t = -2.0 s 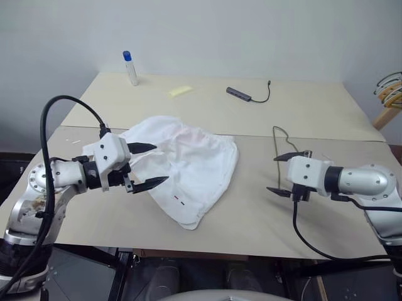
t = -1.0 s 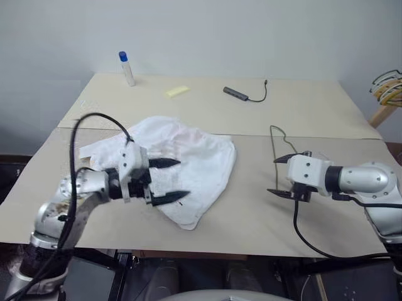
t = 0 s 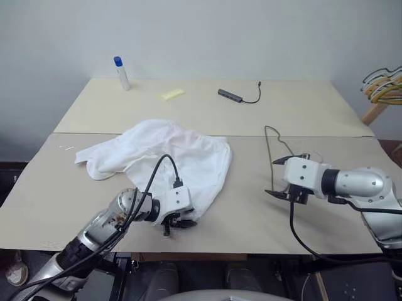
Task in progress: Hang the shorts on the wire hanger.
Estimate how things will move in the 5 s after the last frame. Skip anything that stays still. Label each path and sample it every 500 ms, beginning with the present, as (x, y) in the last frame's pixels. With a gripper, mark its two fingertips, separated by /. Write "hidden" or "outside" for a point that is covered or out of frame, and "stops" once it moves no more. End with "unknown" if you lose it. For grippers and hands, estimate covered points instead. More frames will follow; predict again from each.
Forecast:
white shorts: (164, 166) (153, 165) (144, 166) (142, 166) (155, 169) (186, 168) (182, 113) (187, 130) (182, 170) (181, 187) (180, 189)
green wire hanger: (288, 159) (283, 158) (282, 159) (286, 160) (289, 160) (286, 159) (289, 158) (280, 156) (286, 159) stops
left gripper: (194, 210)/(197, 223) (160, 202)/(162, 210) (132, 203)/(134, 209) (125, 203)/(127, 208) (127, 203)/(129, 208) (132, 184)/(134, 189) (143, 77)/(144, 81) (139, 139)/(139, 143) (121, 213)/(123, 218) (119, 222)/(118, 238) (133, 169)/(137, 206)
right gripper: (271, 163)/(264, 191) (246, 160)/(243, 186) (218, 157)/(220, 177) (205, 158)/(209, 169) (222, 165)/(223, 168) (246, 183)/(248, 186) (238, 90)/(239, 94) (244, 140)/(244, 144) (239, 193)/(242, 195) (248, 198)/(248, 205) (264, 154)/(253, 176)

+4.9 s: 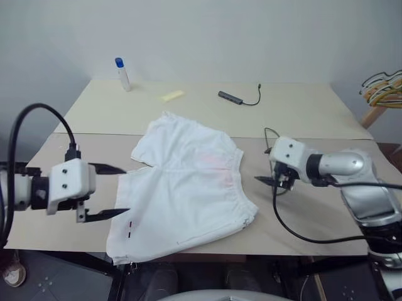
green wire hanger: (286, 162) (285, 161) (281, 160) (277, 157) (254, 142) (226, 123) (199, 104) (189, 100) (177, 95) (170, 92) (175, 96)
left gripper: (127, 172)/(131, 209) (156, 157)/(165, 193) (167, 154)/(177, 190) (169, 153)/(179, 190) (176, 139)/(183, 166) (184, 122)/(188, 137) (192, 105)/(193, 108) (178, 99)/(180, 103) (160, 94)/(161, 98) (148, 90)/(149, 93) (153, 94)/(155, 98)
right gripper: (264, 152)/(254, 177) (266, 159)/(251, 170) (263, 166)/(255, 169) (264, 165)/(259, 167) (251, 157)/(248, 160) (235, 149)/(233, 151) (219, 140)/(217, 143) (220, 150)/(219, 157) (221, 163)/(221, 174) (217, 172)/(219, 189) (210, 172)/(210, 181)

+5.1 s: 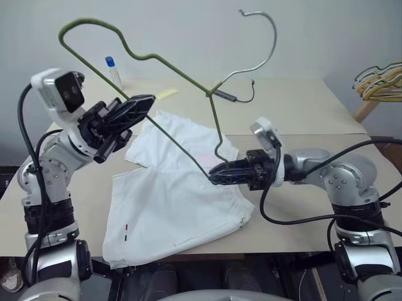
green wire hanger: (176, 97) (174, 98) (178, 104) (182, 108) (182, 108) (204, 97) (254, 145) (280, 177) (277, 179) (266, 172) (258, 160)
left gripper: (155, 95)/(156, 99) (154, 96)/(155, 100) (159, 104)/(160, 108) (161, 107)/(163, 111) (164, 107)/(165, 110) (179, 128)/(182, 143) (178, 156)/(185, 180) (178, 163)/(185, 189) (179, 165)/(186, 191) (178, 167)/(186, 193) (176, 169)/(185, 195)
right gripper: (209, 172)/(208, 179) (207, 173)/(207, 176) (214, 165)/(212, 173) (210, 176)/(210, 186) (203, 180)/(202, 184) (210, 171)/(209, 174) (256, 196)/(256, 198) (287, 218)/(288, 220) (289, 220)/(290, 222) (280, 212)/(281, 214) (271, 198)/(272, 201)

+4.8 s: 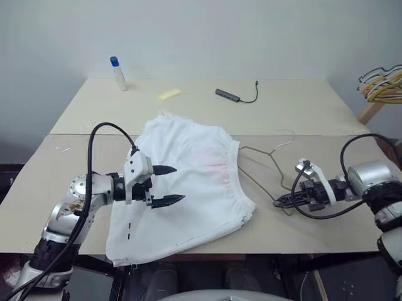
white shorts: (179, 187) (186, 184) (190, 181) (185, 187) (181, 191) (179, 193) (178, 192) (175, 192) (170, 192) (176, 191) (185, 189)
green wire hanger: (259, 164) (256, 154) (250, 142) (228, 137) (214, 143) (208, 148) (204, 147) (195, 143) (191, 134) stops
left gripper: (177, 170)/(186, 196) (175, 168)/(185, 194) (178, 158)/(187, 184) (171, 119)/(174, 149) (178, 115)/(174, 144) (181, 134)/(178, 155) (175, 141)/(177, 153) (166, 136)/(169, 146) (159, 129)/(165, 138) stops
right gripper: (273, 203)/(274, 205) (268, 192)/(269, 194) (264, 181)/(265, 184) (257, 173)/(257, 176) (252, 173)/(251, 176) (249, 175)/(248, 178) (245, 171)/(243, 174) (258, 151)/(251, 165) (255, 164)/(245, 179) (253, 170)/(246, 179) (254, 167)/(252, 171)

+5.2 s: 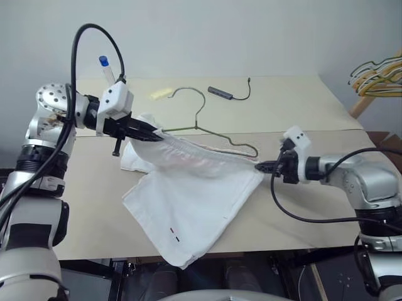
white shorts: (188, 188) (197, 185) (199, 184) (200, 185) (201, 185) (201, 184) (209, 181) (251, 174) (326, 161) (365, 159) (376, 163)
green wire hanger: (193, 134) (192, 142) (198, 138) (198, 140) (199, 141) (202, 139) (219, 132) (269, 125) hidden hidden hidden
left gripper: (158, 129)/(164, 139) (160, 135)/(163, 144) (164, 128)/(169, 137) (164, 131)/(169, 140) (165, 132)/(169, 141) (166, 127)/(171, 139) (167, 106)/(171, 130) (155, 72)/(172, 101) (172, 81)/(187, 111) (179, 85)/(193, 116) (179, 85)/(193, 117)
right gripper: (255, 166)/(255, 168) (263, 155)/(263, 157) (247, 145)/(247, 148) (242, 140)/(238, 156) (238, 141)/(232, 157) (236, 147)/(232, 154) (251, 147)/(248, 154) (293, 153)/(291, 157) outside outside outside

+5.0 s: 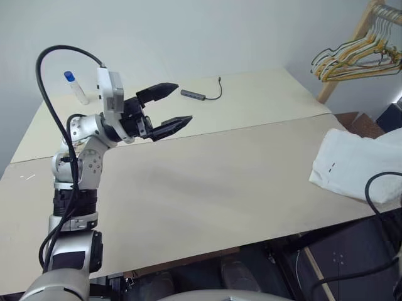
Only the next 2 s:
left gripper: (179, 85)/(193, 117) (180, 85)/(193, 119) (179, 90)/(191, 123) (177, 88)/(190, 120) (155, 107)/(171, 132)

